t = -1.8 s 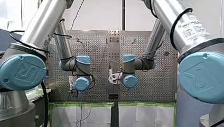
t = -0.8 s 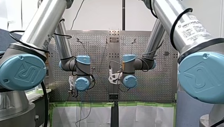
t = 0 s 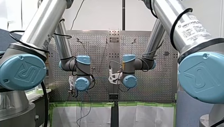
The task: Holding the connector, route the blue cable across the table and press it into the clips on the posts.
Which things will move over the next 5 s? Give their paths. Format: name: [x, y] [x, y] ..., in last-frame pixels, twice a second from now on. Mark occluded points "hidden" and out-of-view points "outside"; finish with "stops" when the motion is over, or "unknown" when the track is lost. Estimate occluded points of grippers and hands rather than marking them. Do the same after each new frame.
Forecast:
robot's right gripper: [120, 76] [120, 76] [120, 76] [120, 76] [120, 76] [120, 76] [120, 76] [119, 86] [119, 87] [119, 87] [116, 81]

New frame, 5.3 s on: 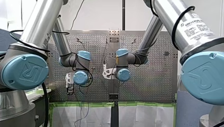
blue cable with connector: [83, 98] [83, 94] [83, 90] [79, 86] [77, 84] [76, 81] [75, 80] [74, 79] stops
robot's left gripper: [87, 77] [84, 65] [80, 55] [77, 47] [76, 44] [74, 44] [74, 40] [73, 38] [72, 39] [71, 39] [69, 39]
robot's right gripper: [113, 73] [109, 56] [107, 49] [103, 49] [100, 48] [98, 45] [97, 42] [95, 37] [93, 37] [90, 40] [89, 37]

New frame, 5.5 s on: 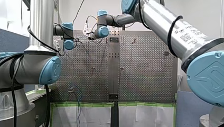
robot's left gripper: [71, 39] [72, 43] [70, 44] [69, 44] [71, 42] [70, 45] [75, 42] [80, 39] [83, 37] [86, 39] [88, 42]
robot's right gripper: [89, 37] [90, 39] [93, 39] [94, 40] [95, 39] [97, 39] stops

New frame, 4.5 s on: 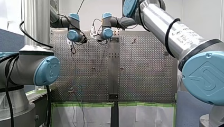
blue cable with connector: [75, 78] [75, 79] [74, 79] [76, 79] [78, 79] [80, 79] [79, 79] [80, 79] [79, 77] [78, 76] [78, 75]
robot's left gripper: [86, 39] [88, 42] [86, 44] [84, 46] [84, 49] [83, 59] [83, 66] [86, 65] [84, 69] stops
robot's right gripper: [98, 39] [98, 39] [98, 39] [97, 41] [98, 47] [99, 54] [97, 62] [99, 70] [102, 72] [102, 71] [104, 70]

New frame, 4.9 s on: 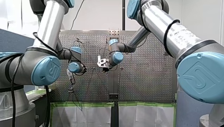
robot's left gripper: [85, 69] [85, 70] [86, 67] [84, 69] [84, 69] [86, 66] [94, 65] [101, 66] stops
robot's right gripper: [104, 70] [105, 68] [108, 67] [110, 67] stops

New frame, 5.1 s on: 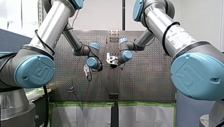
blue cable with connector: [81, 72] [82, 72] [82, 71] [82, 70] [82, 68] [82, 64] [83, 62] stops
robot's left gripper: [101, 67] [102, 70] [101, 69] [98, 64] [98, 58] [100, 47] [101, 38] [101, 41] [101, 40] [101, 40] [101, 44]
robot's right gripper: [111, 66] [110, 66] [110, 64] [110, 60] [113, 55] [113, 44] [114, 33] [114, 36] [116, 40] [117, 40] [121, 40]

